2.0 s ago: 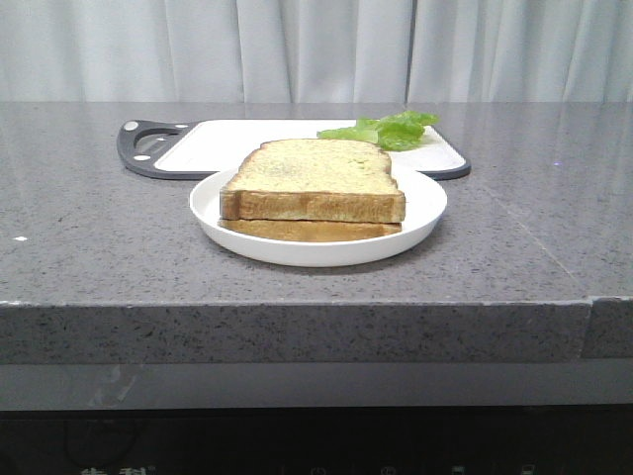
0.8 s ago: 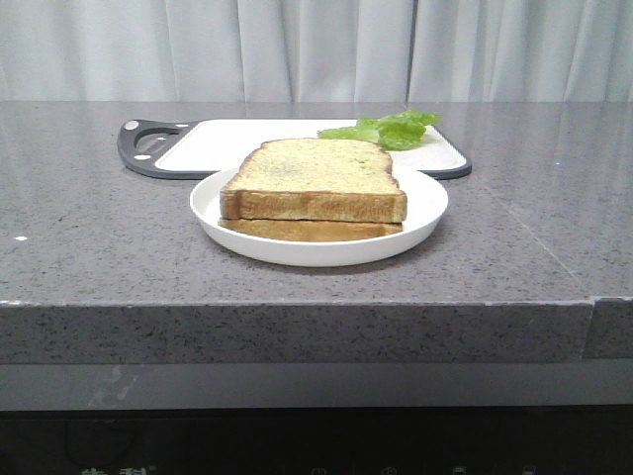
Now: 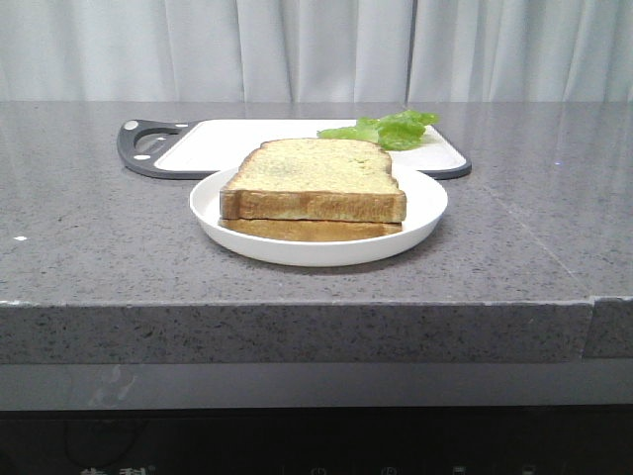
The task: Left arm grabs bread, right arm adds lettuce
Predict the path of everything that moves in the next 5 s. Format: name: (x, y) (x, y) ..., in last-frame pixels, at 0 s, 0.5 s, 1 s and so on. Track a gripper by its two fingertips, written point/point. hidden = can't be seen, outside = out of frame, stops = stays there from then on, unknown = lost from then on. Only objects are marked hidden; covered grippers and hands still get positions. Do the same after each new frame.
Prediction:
top bread slice: (314, 180) (314, 180) (314, 180) (314, 180) (314, 180) (319, 179) (302, 152) (199, 31) (15, 42) (7, 42) (7, 42)
robot's left gripper: outside outside outside (169, 83)/(217, 65) (248, 173)/(295, 157) (267, 179)/(289, 171) (269, 139)/(274, 137) outside outside stops
robot's right gripper: outside outside outside outside outside outside outside outside outside (476, 63)/(515, 89) (404, 97)/(438, 125)

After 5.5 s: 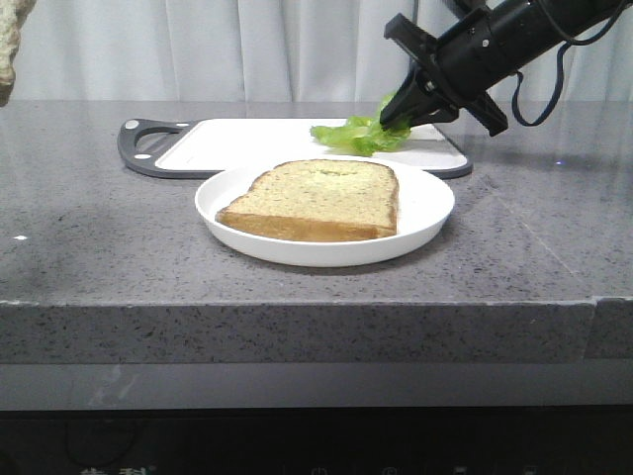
top bread slice: (7, 42) (7, 42) (7, 42) (7, 42) (12, 40) (21, 37) (171, 14) (324, 116) (316, 141) (313, 148) (310, 150)
green lettuce leaf: (366, 130) (348, 119) (330, 109) (313, 98) (322, 140) (330, 181) (331, 180) (328, 183) stops
robot's left gripper: outside outside outside outside outside outside outside (268, 78)/(270, 73) (274, 137)/(276, 133) (256, 129)/(258, 125) (247, 148)/(268, 113)
robot's right gripper: (382, 120)/(391, 129) (383, 19)/(386, 23) outside (330, 67)/(332, 73) (321, 126)/(344, 165) (362, 134)/(401, 168) (468, 22)/(515, 48) outside/(532, 25) (487, 3)/(533, 30) (487, 3)/(534, 29) (489, 24)/(536, 48)

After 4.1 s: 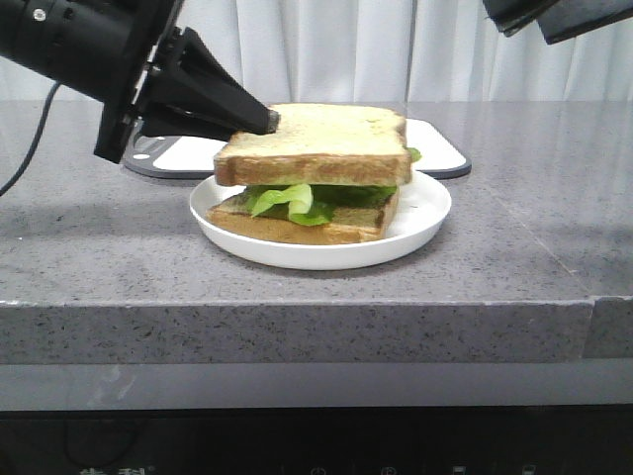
robot's left gripper: (268, 134)/(271, 130) (257, 130)/(260, 126) (246, 151)/(269, 110) (76, 62)/(109, 29) outside stops
robot's right gripper: (487, 4)/(533, 30) (487, 2)/(534, 28) (491, 35)/(538, 59) (571, 21)/(620, 47) outside outside stops

